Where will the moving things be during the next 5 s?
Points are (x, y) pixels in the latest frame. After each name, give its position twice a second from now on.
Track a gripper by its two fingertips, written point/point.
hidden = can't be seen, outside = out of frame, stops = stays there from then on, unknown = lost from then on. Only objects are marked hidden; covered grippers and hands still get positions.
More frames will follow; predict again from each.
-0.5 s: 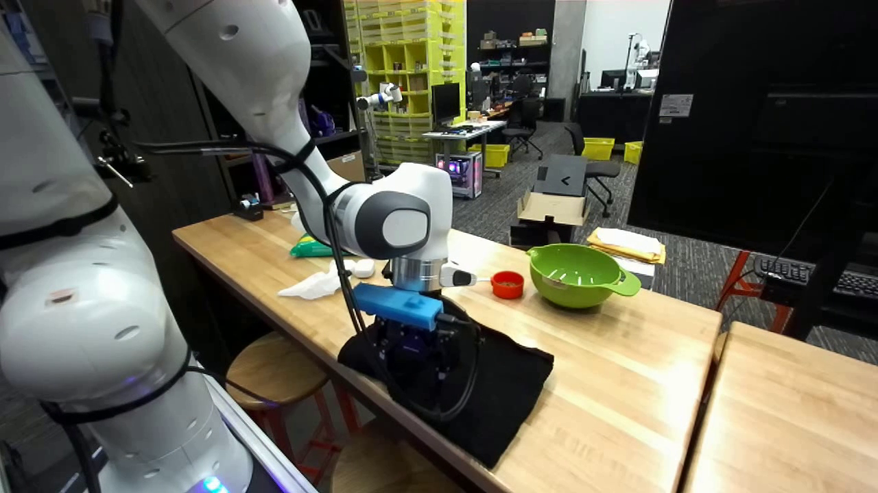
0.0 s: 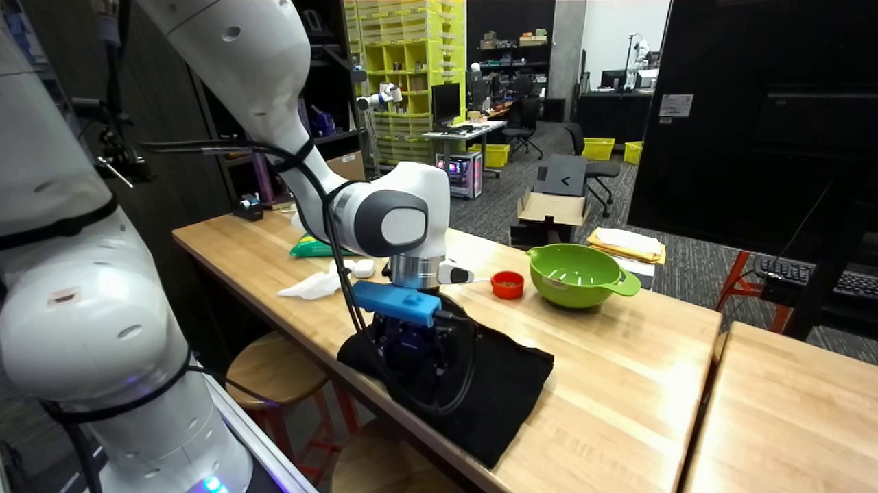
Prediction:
gripper: (434, 384)/(390, 369) (429, 361)/(385, 344) (405, 333)/(364, 313) (385, 320)/(347, 299) (370, 321)/(333, 298) (364, 332)/(327, 309) (356, 340)/(319, 316) (351, 354)/(314, 329) (348, 363)/(310, 338) stops

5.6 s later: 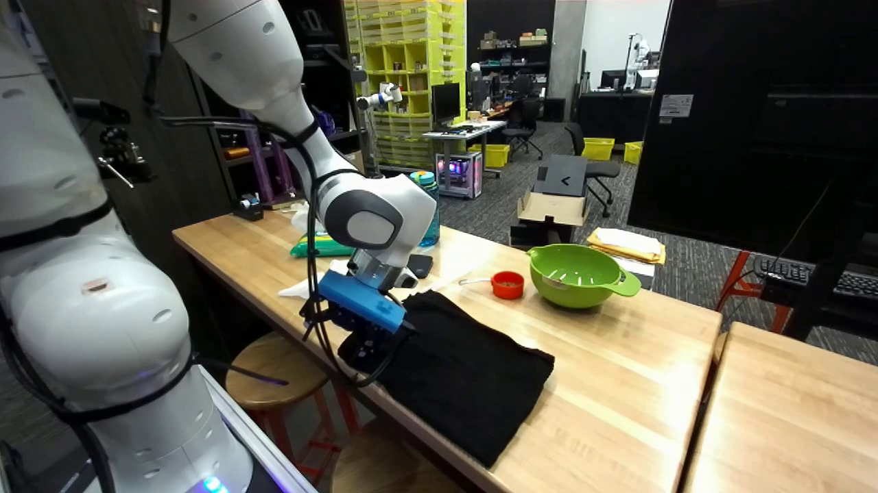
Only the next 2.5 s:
gripper: (349, 361)/(308, 339) (346, 354)/(304, 334) (307, 311)/(266, 296) (348, 292)/(306, 282) (400, 275)/(360, 261) (423, 244)/(387, 227)

